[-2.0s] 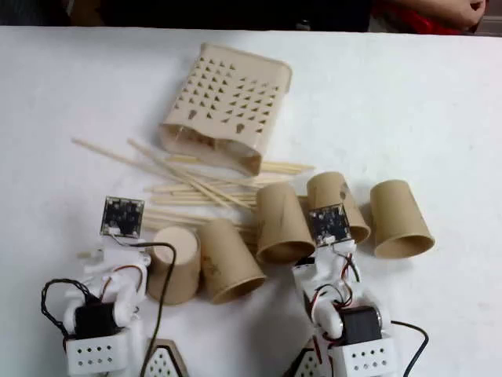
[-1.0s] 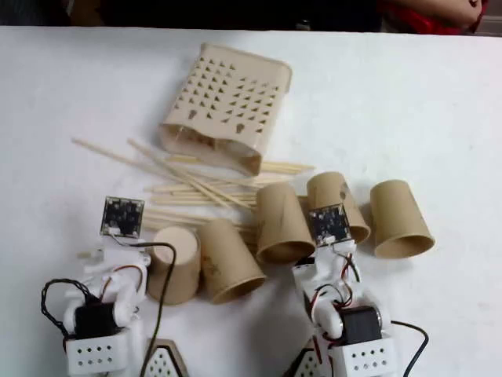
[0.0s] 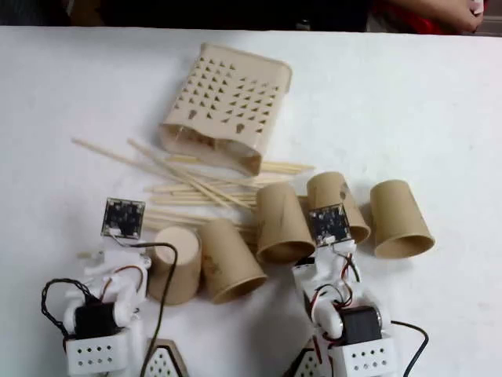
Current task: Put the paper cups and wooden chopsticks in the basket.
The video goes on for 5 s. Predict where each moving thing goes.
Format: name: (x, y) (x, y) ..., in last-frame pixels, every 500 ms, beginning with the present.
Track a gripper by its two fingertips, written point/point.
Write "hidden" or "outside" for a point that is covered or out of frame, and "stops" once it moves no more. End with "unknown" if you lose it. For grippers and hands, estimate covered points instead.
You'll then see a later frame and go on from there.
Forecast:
beige plastic basket: (226, 108) (226, 108) (226, 108) (226, 108) (226, 108) (226, 108) (219, 104) (217, 109) (230, 121) (237, 130) (239, 123)
brown paper cup: (337, 209) (337, 209) (349, 204) (358, 201) (359, 200) (359, 200) (359, 200) (359, 200) (357, 201) stops
brown paper cup: (400, 220) (400, 220) (411, 219) (417, 218) stops
brown paper cup: (175, 265) (173, 272) stops
right gripper: (315, 258)/(323, 257) (302, 260)/(310, 257) (325, 217)/(336, 213) (309, 183)/(327, 173) (258, 166)/(283, 148) (242, 161)/(268, 144) (247, 145)/(260, 137) (261, 123)/(270, 118) (277, 113)/(286, 109) (287, 118)/(296, 115) (291, 110)/(301, 108)

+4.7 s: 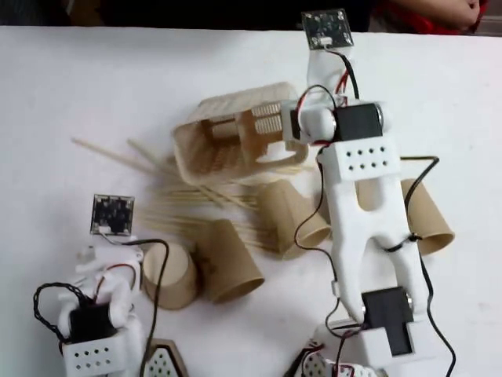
beige plastic basket: (239, 134) (239, 116) (238, 99) (241, 93) (246, 99) (249, 103) stops
brown paper cup: (355, 202) (354, 202) (353, 202) (353, 202) (353, 202) (353, 202) (353, 202) (353, 202) (353, 202) (349, 204) (352, 187)
right gripper: (291, 119)/(300, 117) (291, 103)/(301, 102) (292, 87)/(301, 86) (294, 86)/(305, 85) (294, 90)/(311, 88) (294, 99)/(321, 92) (319, 140)/(348, 124) (352, 191)/(375, 169) (353, 214)/(374, 194) (356, 228)/(372, 213) (370, 196)/(379, 189)

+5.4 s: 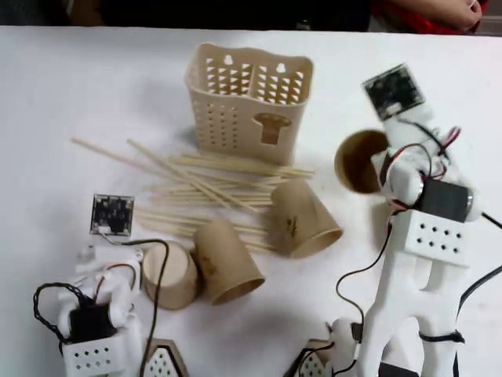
brown paper cup: (366, 161) (357, 115) (300, 69) (277, 55) (275, 70) (277, 90) stops
brown paper cup: (417, 218) (417, 218) (417, 218) (417, 218) (417, 218) (417, 218) (417, 218) (417, 218) (417, 218) (416, 219) (405, 215)
right gripper: (385, 161)/(394, 156) (385, 107)/(395, 103) (334, 60)/(347, 53) (307, 46)/(319, 41) (301, 59)/(317, 53) (316, 83)/(340, 72) (357, 112)/(381, 93) (403, 179)/(422, 156) (425, 225)/(441, 201) (424, 239)/(438, 221) (419, 230)/(428, 220)

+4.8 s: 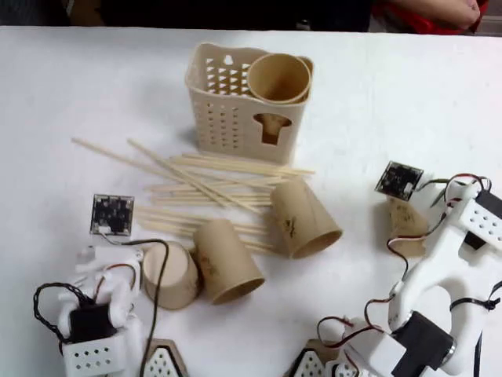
brown paper cup: (414, 221) (392, 207) (400, 179) (347, 121) (301, 74) (276, 58) (273, 68) (278, 83) stops
left gripper: (128, 262)/(120, 262) (128, 262)/(120, 262) (128, 262)/(120, 262) (128, 262)/(120, 262) (128, 262)/(120, 262) (128, 262)/(120, 262) (129, 261)/(121, 260) (124, 210)/(108, 210) (147, 216)/(112, 206) (222, 281)/(201, 243) (234, 295)/(215, 263)
right gripper: (424, 240)/(433, 228) (412, 215)/(420, 207) (420, 177)/(429, 171) (375, 117)/(384, 111) (332, 65)/(343, 59) (305, 46)/(316, 40) (300, 58)/(311, 53) (300, 67)/(326, 59) (344, 97)/(371, 90) (381, 132)/(410, 130) (377, 149)/(405, 148)

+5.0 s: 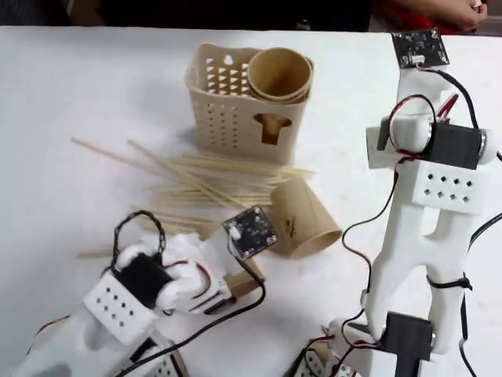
brown paper cup: (304, 219) (311, 217) (333, 200) (347, 187) stops
brown paper cup: (227, 262) (257, 264) (247, 216) (230, 166) (239, 114) (255, 92) (272, 78) (284, 68) (282, 71) (279, 75) (278, 76)
left gripper: (234, 295)/(215, 263) (239, 278)/(234, 269) (231, 236)/(226, 227) (208, 194)/(202, 186) (217, 130)/(212, 122) (234, 98)/(228, 90) (249, 76)/(243, 69) (262, 58)/(254, 51) (263, 57)/(251, 49) (264, 57)/(248, 46) (246, 72)/(224, 52)
right gripper: (377, 149)/(405, 148) (378, 149)/(406, 148) (377, 149)/(405, 148) (373, 171)/(401, 168) (367, 186)/(397, 182) (367, 189)/(398, 185) (369, 190)/(400, 185) (371, 190)/(402, 186) (371, 192)/(402, 188) (370, 193)/(402, 189) (357, 193)/(387, 189)

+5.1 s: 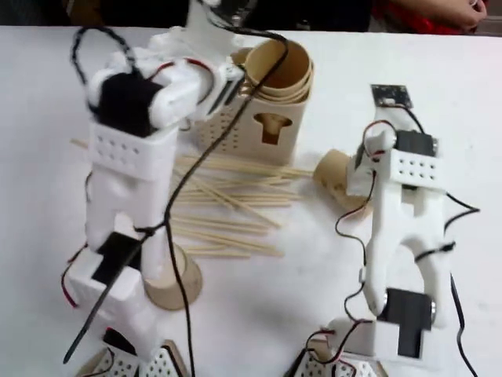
brown paper cup: (349, 185) (345, 174) (367, 165) (373, 136) (364, 94) (331, 57) (300, 50) (292, 50) (298, 47) (291, 56) (284, 65)
left gripper: (242, 75)/(218, 53) (202, 69)/(172, 52) (191, 96)/(157, 78) (172, 146)/(136, 128) (139, 171)/(100, 164) (117, 186)/(78, 189) (107, 190)/(67, 200) (106, 192)/(67, 201) (97, 194)/(59, 206) (99, 193)/(58, 205) (101, 191)/(57, 205)
right gripper: (354, 192)/(383, 188) (351, 187)/(372, 185) (360, 182)/(370, 180) (364, 162)/(375, 157) (351, 123)/(366, 113) (316, 83)/(332, 73) (287, 79)/(304, 68) (289, 68)/(306, 57) (258, 66)/(276, 53) (257, 83)/(278, 67) (256, 99)/(279, 80)

